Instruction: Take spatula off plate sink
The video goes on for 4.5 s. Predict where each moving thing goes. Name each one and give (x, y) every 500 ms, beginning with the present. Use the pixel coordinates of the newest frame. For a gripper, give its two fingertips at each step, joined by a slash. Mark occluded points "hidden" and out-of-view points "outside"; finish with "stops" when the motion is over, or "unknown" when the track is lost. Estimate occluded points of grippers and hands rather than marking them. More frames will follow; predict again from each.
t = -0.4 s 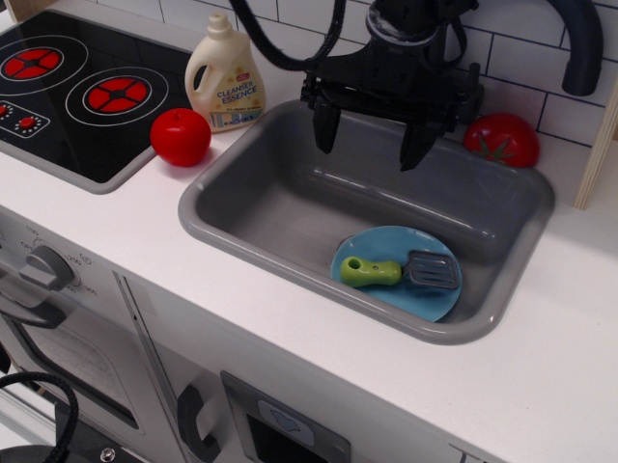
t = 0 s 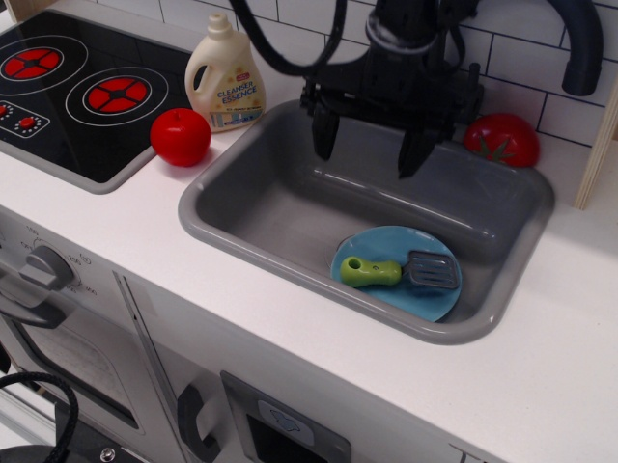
green-handled spatula: (399, 271) (399, 271) (399, 271) (399, 271) (400, 267) (403, 235) (377, 191) (343, 184) (333, 198) (324, 210)
black robot gripper: (324, 159)/(404, 177) (339, 193)/(393, 222) (353, 226)/(383, 266) (361, 249)/(378, 288) (366, 264)/(377, 290) (372, 244)/(380, 262) (347, 204)/(355, 221) (312, 190)/(332, 209) (299, 189)/(337, 213) (291, 176)/(346, 203)

